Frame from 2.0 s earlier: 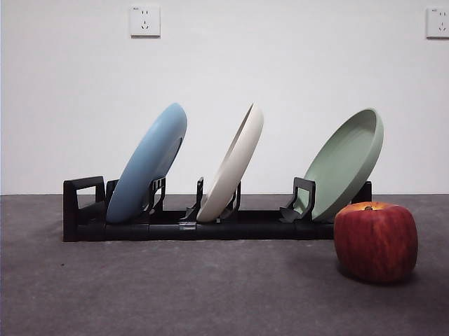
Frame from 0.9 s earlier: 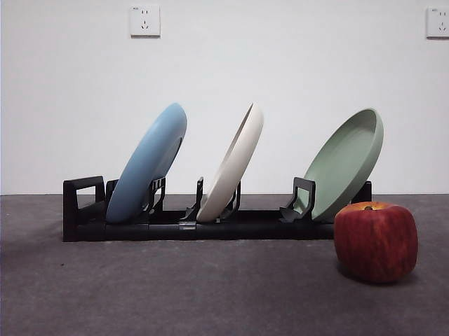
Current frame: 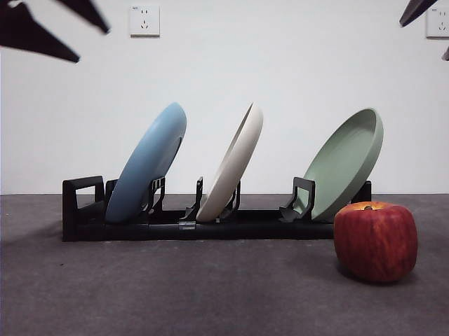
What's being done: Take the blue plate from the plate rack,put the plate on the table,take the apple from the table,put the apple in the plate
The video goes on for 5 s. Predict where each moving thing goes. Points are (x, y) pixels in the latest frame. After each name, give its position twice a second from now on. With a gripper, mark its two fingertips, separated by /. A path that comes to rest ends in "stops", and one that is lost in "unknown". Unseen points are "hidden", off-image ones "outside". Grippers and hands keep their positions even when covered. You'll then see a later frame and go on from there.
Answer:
blue plate: (147, 163) (147, 163) (153, 154) (147, 84) hidden (128, 81) (178, 244) (177, 266) (177, 270) stops
red apple: (375, 242) (375, 242) (375, 242) (375, 242) (375, 242) (375, 242) (375, 242) (375, 242) (375, 242) (378, 242) (327, 169)
left black gripper: (79, 60)/(109, 32) (149, 106)/(184, 90) (172, 111)/(183, 111) (171, 40)/(177, 43) outside (159, 50)/(168, 53) (221, 224)/(239, 234) (218, 138)/(262, 153) outside outside outside
right black gripper: (401, 26)/(443, 59) (402, 27)/(443, 59) (403, 27)/(444, 59) (403, 27)/(445, 60) (404, 30)/(445, 62) (411, 37)/(448, 70) (415, 43)/(448, 76) (415, 48)/(448, 80) (352, 118)/(417, 138) (332, 256)/(415, 245) (285, 191)/(361, 179)

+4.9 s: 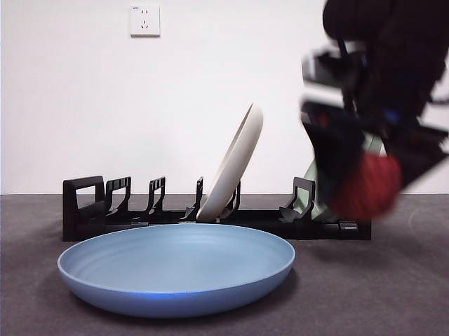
red apple: (363, 185) (190, 112) (196, 230) (191, 234) stops
left black gripper: outside outside outside outside outside outside (95, 82)/(102, 72) (83, 96)/(90, 87) outside outside outside
right black gripper: (323, 209)/(400, 190) (141, 127)/(214, 140) (157, 259)/(228, 244) (153, 156)/(234, 167) (278, 39)/(302, 42) (319, 3)/(325, 3) (339, 125)/(344, 131) (342, 134)/(346, 140) stops

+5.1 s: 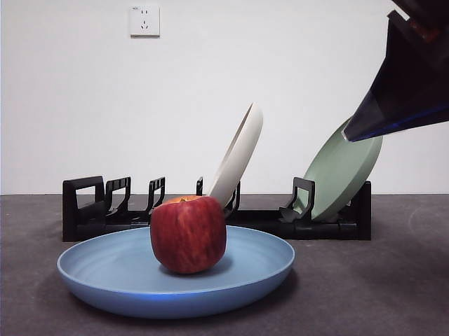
right black gripper: (343, 134)/(347, 141) (353, 136)/(357, 142) outside outside outside outside outside outside outside outside outside

